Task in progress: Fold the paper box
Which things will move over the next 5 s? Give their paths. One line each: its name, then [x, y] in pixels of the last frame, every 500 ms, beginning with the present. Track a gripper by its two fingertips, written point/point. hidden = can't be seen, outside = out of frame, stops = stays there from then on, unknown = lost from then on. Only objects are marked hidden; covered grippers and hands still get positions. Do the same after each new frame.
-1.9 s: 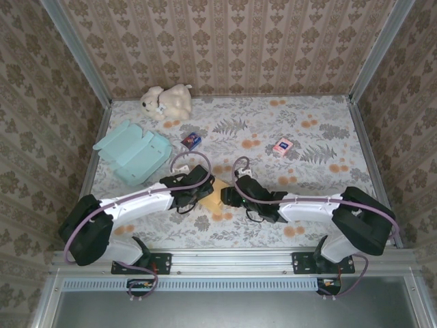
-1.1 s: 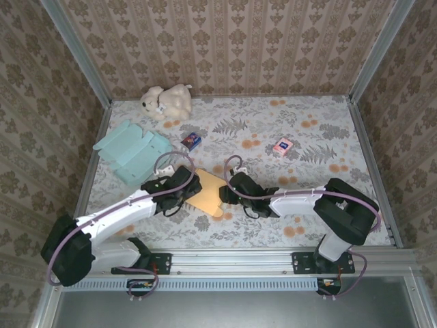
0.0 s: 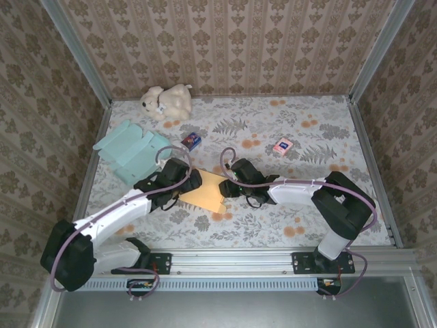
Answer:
robot's left gripper: [172, 186]/[195, 177] [183, 190]/[205, 182] [183, 194]/[204, 183] [185, 197]/[204, 184] [186, 197]/[205, 184] stops
robot's right gripper: [222, 187]/[232, 184] [223, 188]/[232, 184] [223, 187]/[232, 184] [222, 187]/[232, 184] [222, 187]/[232, 184] [224, 189]/[234, 186] [225, 200]/[235, 197] [222, 205]/[231, 204] stops

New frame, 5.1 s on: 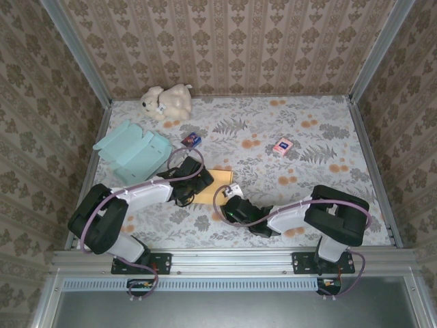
robot's left gripper: [189, 195]/[207, 182] [191, 193]/[208, 179] [194, 192]/[212, 179] [195, 200]/[215, 189] [188, 174]/[208, 167] [200, 170]/[220, 166] [210, 174]/[230, 172] [208, 175]/[228, 173] [191, 179]/[211, 173] [192, 197]/[213, 192] [196, 201]/[217, 197]
robot's right gripper: [224, 204]/[231, 201] [228, 194]/[236, 191] [227, 185]/[235, 183] [237, 180]/[244, 180] [238, 183]/[238, 183] [234, 181]/[234, 181] [234, 180]/[234, 180] [234, 180]/[234, 180] [240, 182]/[240, 182] [231, 210]/[231, 210] [228, 210]/[229, 210]

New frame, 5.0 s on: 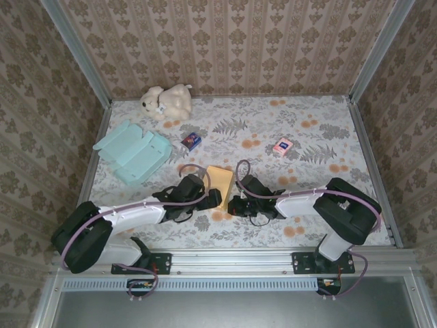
orange paper box: [217, 187] [218, 187] [218, 186] [218, 185] [218, 184] [217, 183] [218, 183] [219, 184] [221, 183] [223, 182] [232, 180]
robot's left gripper: [196, 201]/[217, 197] [201, 202]/[223, 199] [200, 201]/[222, 197] [193, 189]/[214, 181] [183, 181]/[203, 173] [202, 168]/[221, 162] [215, 162]/[234, 156] [188, 167]/[208, 156] [195, 198]/[214, 185] [202, 194]/[220, 181] [206, 187]/[224, 176]
robot's right gripper: [228, 210]/[229, 210] [227, 209]/[227, 209] [227, 208]/[227, 208] [232, 200]/[232, 200] [240, 179]/[240, 179] [238, 179]/[238, 179] [238, 179]/[238, 179] [250, 164]/[261, 164] [229, 158]/[240, 155] [225, 170]/[235, 166] [234, 171]/[241, 170]

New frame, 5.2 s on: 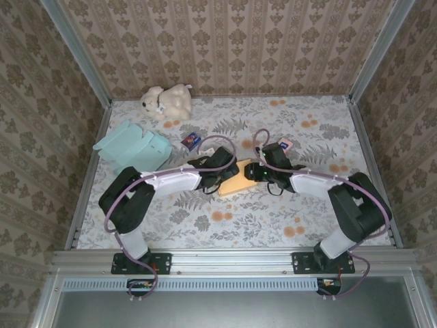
orange paper box: [236, 178] [261, 178] [281, 177] stops
light blue flat box blank: [134, 153] [134, 153] [134, 153] [134, 153] [134, 153] [134, 153] [136, 151] [142, 146] [175, 147] [226, 152] [226, 149]
robot's left gripper: [214, 178]/[231, 168] [251, 168]/[268, 161] [259, 176]/[277, 171] [213, 160]/[232, 152] [127, 192]/[141, 175] [109, 196]/[119, 176] [115, 184]/[119, 173] [118, 168]/[118, 168] [139, 153]/[139, 153] [191, 155]/[191, 155] [201, 140]/[201, 140]
robot's right gripper: [245, 171]/[253, 171] [285, 165]/[294, 168] [294, 171]/[303, 174] [272, 168]/[283, 169] [224, 178]/[246, 167] [205, 164]/[228, 150] [191, 167]/[212, 151] [192, 169]/[213, 152] [211, 170]/[233, 154] [243, 174]/[267, 162] [246, 162]/[271, 141]

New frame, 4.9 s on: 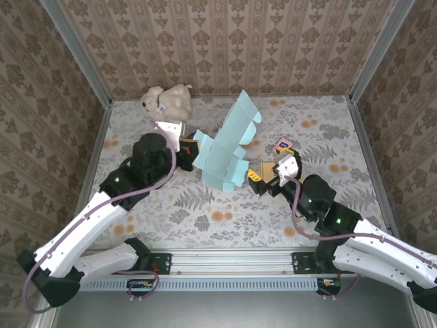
light blue flat box blank: [228, 146] [218, 161] [217, 170] [217, 178] [218, 182] [218, 182] [219, 181] [218, 172] [214, 157] [217, 176] [225, 180]
robot's left gripper: [197, 143]/[197, 143] [205, 139]/[205, 140] [193, 152]/[193, 152] [206, 155]/[206, 155] [167, 127]/[189, 137] [170, 188]/[188, 179] [177, 196]/[190, 190] [181, 176]/[181, 176] [185, 128]/[186, 128] [198, 152]/[198, 152] [210, 145]/[211, 150]
robot's right gripper: [250, 169]/[276, 151] [247, 152]/[272, 129] [251, 168]/[274, 145] [244, 170]/[266, 148] [238, 172]/[258, 151] [233, 177]/[252, 156] [233, 177]/[251, 156] [231, 176]/[250, 155] [230, 151]/[252, 128] [244, 132]/[269, 108] [253, 129]/[269, 106]

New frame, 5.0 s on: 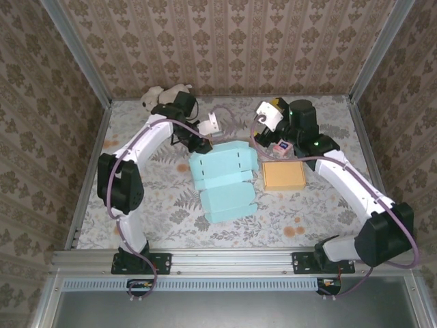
light blue flat box blank: [225, 180] [225, 185] [226, 186] [229, 187] [229, 188] [229, 186] stops
robot's left gripper: [210, 145]/[211, 149] [179, 137]/[198, 138] [184, 167]/[201, 164] [196, 164]/[196, 164] [201, 162]/[201, 162] [201, 157]/[201, 157] stops
robot's right gripper: [253, 130]/[269, 106] [249, 146]/[255, 122] [240, 149]/[242, 126] [229, 150]/[228, 133] [235, 151]/[235, 139] [241, 151]/[242, 140] [248, 153]/[250, 146] [248, 155]/[249, 151] [247, 161]/[248, 157] [246, 161]/[248, 156] [246, 158]/[247, 153]

